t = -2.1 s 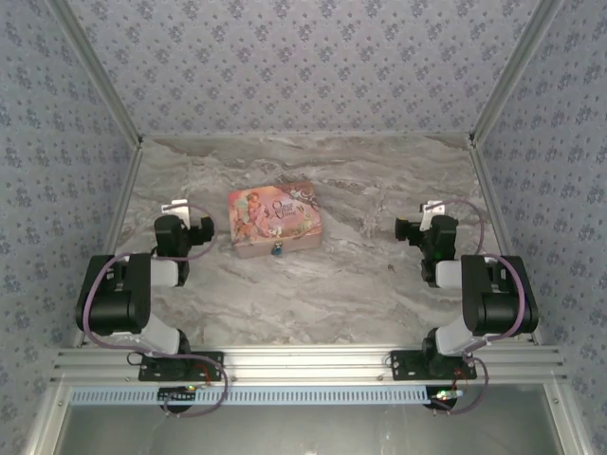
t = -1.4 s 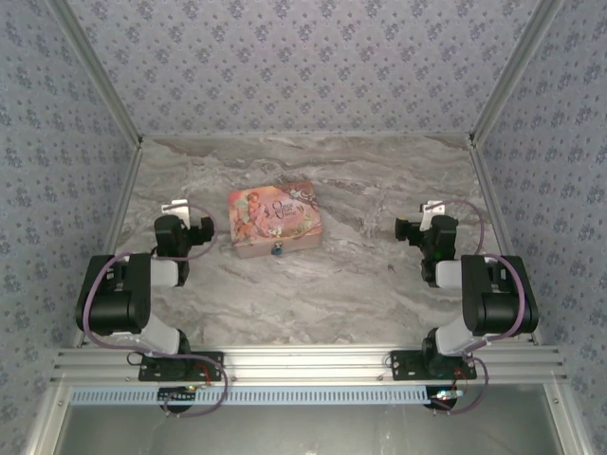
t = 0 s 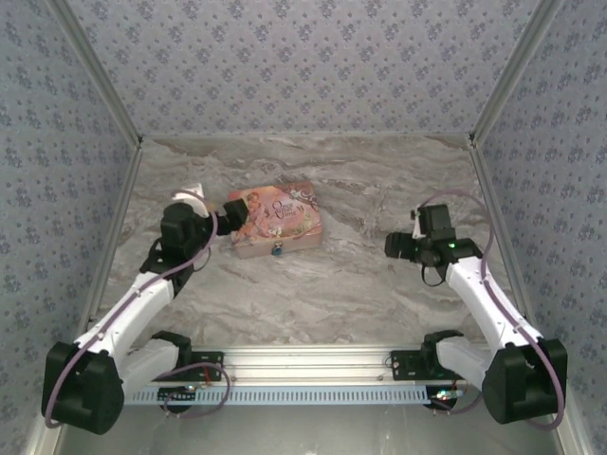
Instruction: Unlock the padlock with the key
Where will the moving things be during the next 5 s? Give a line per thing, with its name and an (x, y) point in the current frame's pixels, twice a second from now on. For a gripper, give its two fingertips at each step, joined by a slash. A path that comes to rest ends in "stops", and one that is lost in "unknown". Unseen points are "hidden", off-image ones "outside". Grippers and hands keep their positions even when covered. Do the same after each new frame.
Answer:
small metal key: (391, 267) hidden hidden hidden hidden hidden hidden (325, 231) (328, 225) (331, 220) (337, 221)
robot's left gripper: (214, 206)/(241, 200) (243, 219)/(269, 215) (239, 217)/(266, 214) (238, 219)/(265, 215) (236, 217)/(264, 215) (247, 203)/(272, 202) (254, 198)/(277, 196) (261, 201)/(281, 201) (292, 206)/(307, 211) (299, 202)/(312, 206) (296, 203)/(308, 197)
robot's right gripper: (392, 245)/(420, 249) (387, 268)/(405, 268) (384, 266)/(395, 265) (385, 267)/(391, 266) (387, 263)/(388, 263) (368, 237)/(369, 237) (342, 239)/(342, 238) (329, 238)/(329, 237) (332, 228)/(332, 227) (337, 224)/(337, 223) (343, 223)/(343, 222)

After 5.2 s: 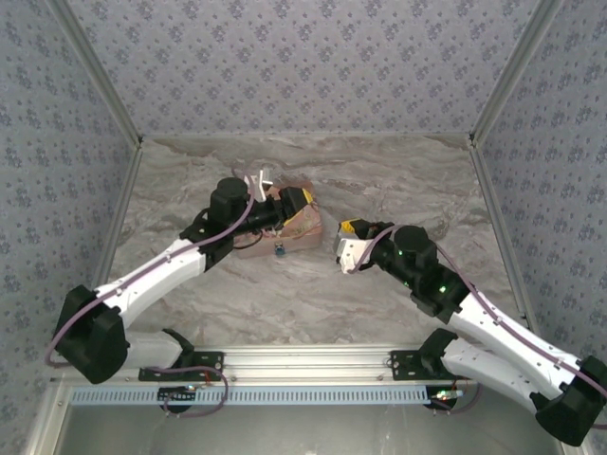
small metal key: (340, 222) hidden (354, 202) (345, 202) (340, 204) (337, 206) (326, 206) (313, 214) (311, 224) stops
robot's left gripper: (301, 209)/(311, 198) (311, 214)/(319, 200) (309, 200)/(322, 202) (319, 201)/(329, 207) (330, 205)/(339, 209) (333, 204)/(334, 205) (319, 205)/(319, 205) (309, 215)/(309, 215) (306, 219)/(306, 219) stops
robot's right gripper: (344, 225)/(344, 224) (343, 223)/(343, 222) (355, 205)/(355, 205) (347, 204)/(348, 204) (343, 207)/(344, 207) (342, 208)/(342, 208) (352, 205)/(363, 203) (326, 223)/(329, 213) (314, 231)/(315, 223) (310, 230)/(311, 225) (311, 227)/(311, 227)

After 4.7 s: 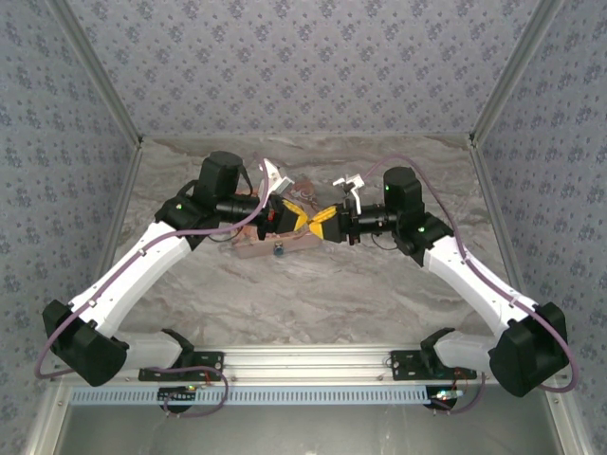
pink storybook tin box: (275, 219) (275, 219) (275, 219) (275, 219) (277, 215) (279, 210) (281, 205) (281, 205) (282, 208) (285, 218) (288, 227)
small blue padlock: (278, 249) (280, 249) (280, 249) (281, 249) (276, 244) (271, 237) (266, 230) (266, 230) (266, 234) (266, 243) (266, 252)
small metal key: (309, 223) (308, 223) (323, 223) (338, 223) (346, 227) (353, 233) (360, 238) (363, 241) (363, 243) (357, 244) (351, 245)
robot's left gripper: (306, 219)/(306, 219) (305, 218)/(306, 219) (264, 211)/(284, 219) (247, 256)/(270, 250) (236, 235)/(258, 224) (224, 216)/(250, 208) (273, 195)/(299, 195) (293, 197)/(315, 198) (297, 203)/(316, 205) (304, 224)/(321, 231) (301, 232)/(320, 240)
robot's right gripper: (310, 228)/(311, 224) (311, 227)/(311, 226) (331, 229)/(331, 229) (343, 229)/(343, 229) (346, 233)/(346, 233) (352, 239)/(353, 239) (363, 244)/(363, 244) (366, 248)/(366, 247) (368, 249)/(368, 249) (372, 249)/(373, 249) (368, 248)/(368, 248)

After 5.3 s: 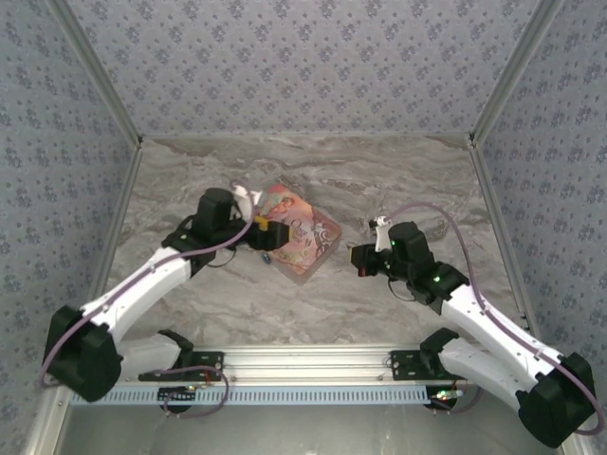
pink storybook tin box: (290, 232) (290, 232) (291, 232) (294, 230) (296, 230) (298, 229) (300, 228) (300, 228) (300, 227) stops
small metal key: (348, 246) (343, 245) (341, 246) (341, 246) (341, 246) (341, 246) (341, 246) (341, 246) (341, 246) (341, 246) (337, 251)
robot's left gripper: (270, 225)/(291, 230) (244, 260)/(265, 257) (257, 253)/(275, 251) (264, 252)/(279, 252) (272, 254)/(285, 255) (270, 261)/(284, 262) (266, 255)/(281, 260) (267, 256)/(281, 262) (272, 254)/(283, 259) (275, 256)/(283, 260) (277, 256)/(282, 258)

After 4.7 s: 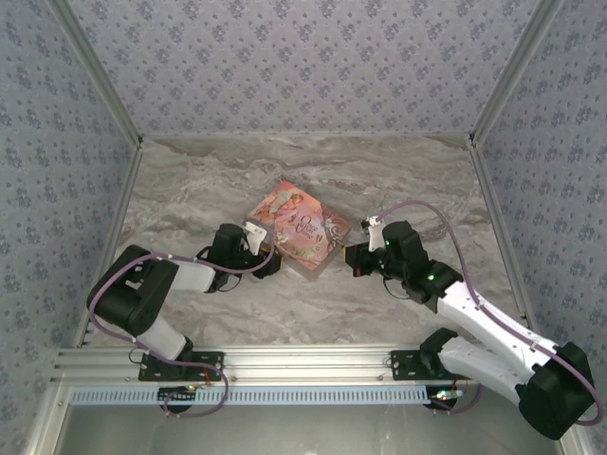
pink storybook tin box: (300, 227) (305, 223) (311, 219) (315, 216) stops
small metal key: (341, 246) (334, 255) (327, 264) (322, 268) (322, 263) (322, 263) (319, 257) (320, 256) stops
robot's left gripper: (276, 256)/(282, 259) (280, 257)/(285, 259) (291, 259)/(296, 259) (302, 252)/(305, 251) (306, 253)/(309, 250) (307, 254)/(310, 251) (309, 255)/(312, 253) (309, 255)/(312, 252) stops
robot's right gripper: (344, 251)/(345, 250) (342, 252)/(342, 252) (325, 272)/(326, 272) (324, 274)/(324, 274) (325, 267)/(326, 266) (324, 270)/(325, 269) (320, 266)/(321, 265) (321, 263)/(321, 262) (320, 261)/(321, 261) stops

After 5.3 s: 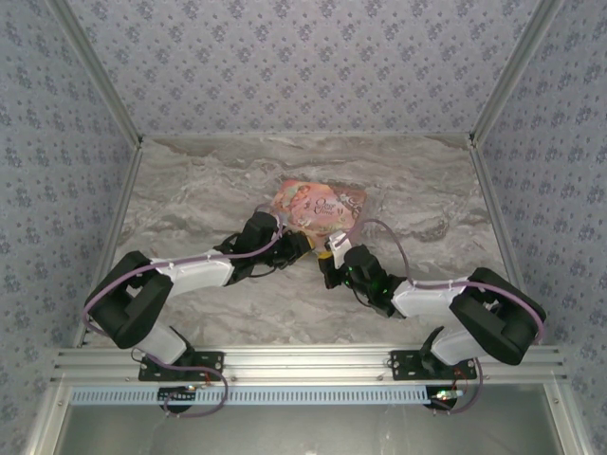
robot's right gripper: (319, 256)/(320, 256) (318, 256)/(319, 256) (319, 254)/(319, 253) (318, 251)/(319, 251) (315, 249)/(316, 249) (314, 247)/(314, 246) (312, 244)/(313, 244) (317, 252)/(319, 251) (324, 257)/(334, 251) (326, 261)/(338, 252) (315, 263)/(325, 257)

